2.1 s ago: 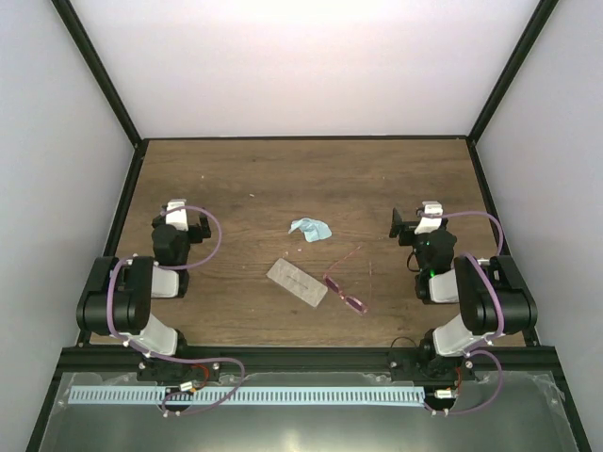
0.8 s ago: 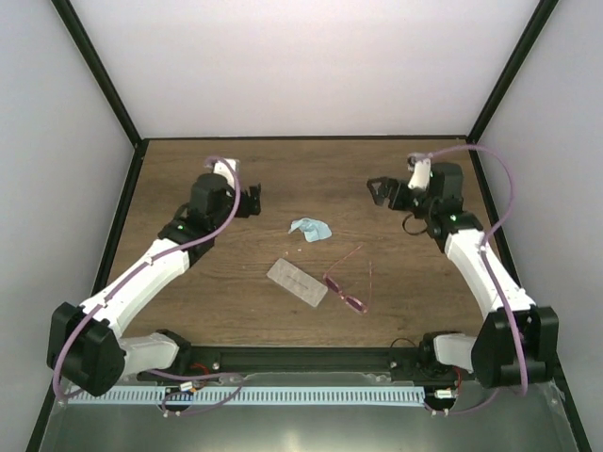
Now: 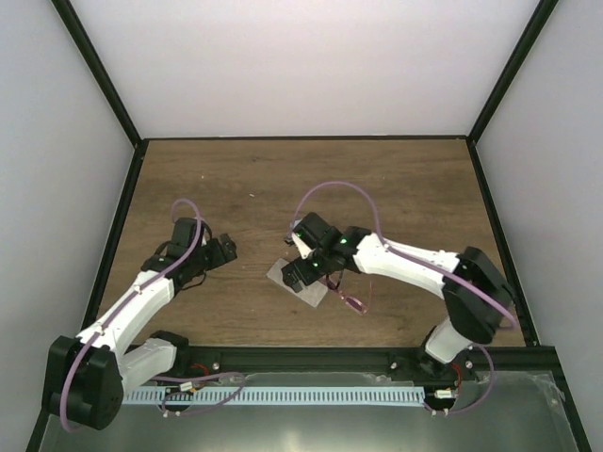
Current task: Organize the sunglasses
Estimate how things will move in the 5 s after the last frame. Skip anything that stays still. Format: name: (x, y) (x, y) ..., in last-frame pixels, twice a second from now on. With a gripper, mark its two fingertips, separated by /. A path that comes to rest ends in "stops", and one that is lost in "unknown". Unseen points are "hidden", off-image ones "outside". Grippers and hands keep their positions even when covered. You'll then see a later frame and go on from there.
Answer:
gray glasses case with green lining: (297, 282) (297, 282) (297, 282) (281, 263) (269, 259) (267, 262) (267, 262) (268, 261) (263, 250) (270, 208) (268, 211)
left gripper: (235, 244)/(226, 234) (234, 242)/(224, 230) (232, 248)/(222, 236) (232, 247)/(222, 235) (229, 247)/(218, 235) (227, 249)/(216, 237) (227, 251)/(216, 239) (228, 253)/(217, 240) (242, 245)/(227, 234) (258, 225)/(252, 221) (263, 224)/(260, 220)
right gripper: (296, 291)/(285, 279) (296, 294)/(283, 279) (293, 297)/(279, 281) (272, 274)/(262, 257) (253, 263)/(244, 243) (251, 266)/(241, 245) (257, 270)/(246, 250) (261, 271)/(250, 251) (257, 261)/(248, 241) (261, 212)/(258, 206) (258, 213)/(257, 208)

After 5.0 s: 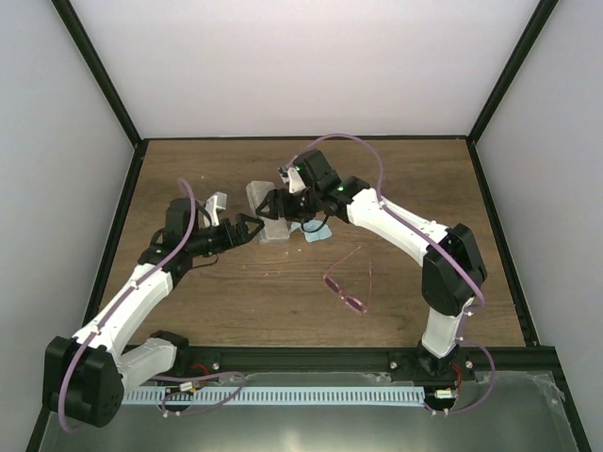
gray glasses case with green lining: (268, 212) (269, 212) (275, 213) (280, 216) (277, 226) (273, 254) (272, 263) stops
left gripper: (264, 224)/(260, 220) (263, 222)/(259, 219) (266, 224)/(262, 221) (268, 227)/(263, 224) (259, 227)/(252, 221) (237, 216)/(225, 207) (239, 226)/(230, 215) (242, 232)/(237, 219) (248, 239)/(245, 227) (254, 246)/(252, 235) (255, 248)/(254, 238)
right gripper: (258, 214)/(256, 209) (259, 214)/(257, 209) (266, 216)/(264, 211) (271, 218)/(269, 213) (270, 225)/(268, 221) (267, 251)/(265, 247) (273, 250)/(270, 245) (281, 240)/(275, 234) (288, 228)/(282, 221) (296, 216)/(289, 208) (302, 207)/(294, 199)

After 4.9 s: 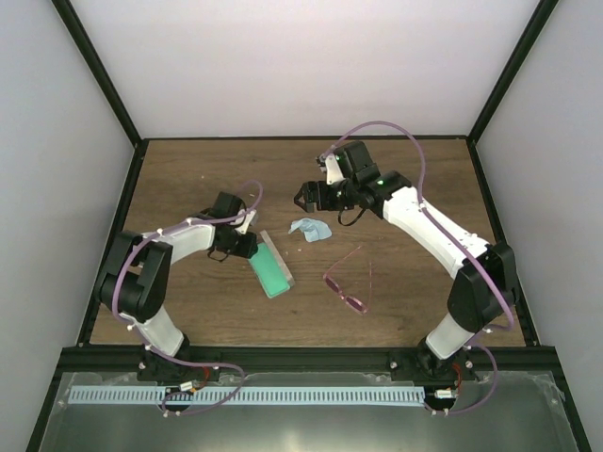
gray glasses case with green lining: (269, 266) (261, 243) (252, 220) (248, 211) stops
pink sunglasses: (349, 284) (349, 284) (349, 284) (349, 284) (349, 284) (349, 284) (349, 284) (359, 271) (376, 254) (388, 241) (388, 241)
left gripper: (257, 250)/(256, 240) (247, 237)/(246, 227) (237, 224)/(236, 214) (246, 218)/(244, 208) (270, 218)/(264, 209) (285, 220)/(279, 209) (285, 214)/(281, 202) (284, 215)/(280, 204) stops
right gripper: (301, 207)/(294, 199) (303, 207)/(296, 199) (305, 207)/(297, 199) (319, 219)/(313, 210) (342, 240)/(339, 230) (361, 269)/(358, 259) (368, 290)/(361, 281) (373, 276)/(366, 269) (385, 249)/(378, 243) (385, 223)/(380, 218) (357, 234)/(354, 225)

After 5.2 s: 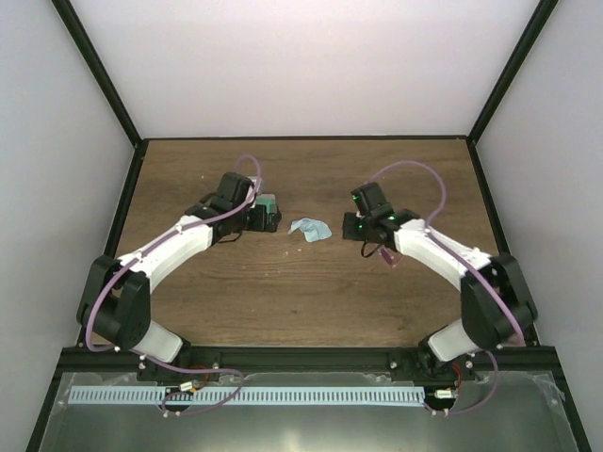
light blue cleaning cloth: (311, 229) (311, 229) (312, 230) (314, 231) (317, 225) (309, 224) (298, 239) (301, 246) stops
left gripper: (281, 217)/(276, 206) (280, 220)/(275, 210) (279, 222)/(273, 212) (277, 224)/(271, 212) (279, 224)/(272, 213) (278, 220)/(269, 209) (272, 216)/(261, 204) (272, 218)/(262, 204) (266, 224)/(257, 210) (259, 232)/(251, 217) (254, 237)/(248, 222)
right gripper: (345, 239)/(343, 229) (319, 234)/(316, 226) (314, 233)/(311, 225) (318, 233)/(314, 225) (320, 227)/(317, 219) (310, 228)/(307, 218) (302, 238)/(298, 229) (320, 235)/(317, 230) (309, 240)/(304, 234) (297, 248)/(292, 242) (289, 251)/(283, 245)

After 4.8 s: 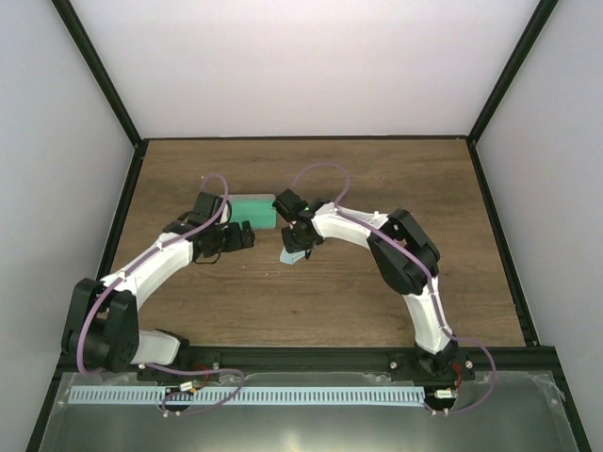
left gripper: (254, 236)/(248, 221) (254, 239)/(248, 224) (253, 241)/(248, 226) (253, 241)/(248, 226) (253, 242)/(248, 227) (254, 243)/(248, 228) (255, 244)/(249, 229) (255, 245)/(250, 230) (256, 246)/(250, 231) stops

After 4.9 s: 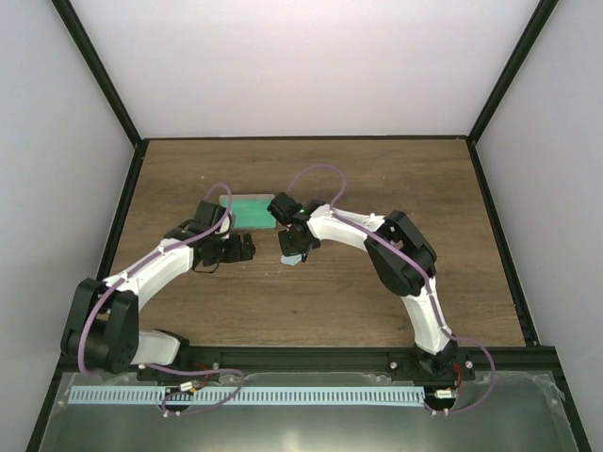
light blue cleaning cloth: (301, 246) (300, 245) (304, 249) (296, 256) stops
left gripper: (255, 250)/(250, 234) (257, 249)/(251, 234) (268, 243)/(258, 230) (286, 246)/(277, 236) (283, 249)/(274, 237) (274, 253)/(266, 237) (272, 254)/(264, 239) (269, 256)/(262, 240) (267, 259)/(260, 244) stops
right gripper: (287, 256)/(282, 250) (290, 250)/(285, 244) (299, 255)/(294, 249) (306, 263)/(302, 252) (301, 258)/(295, 250) (293, 253)/(286, 248) (293, 255)/(287, 249) (294, 256)/(288, 250) (293, 258)/(287, 252) (295, 255)/(289, 249) (300, 254)/(294, 249)

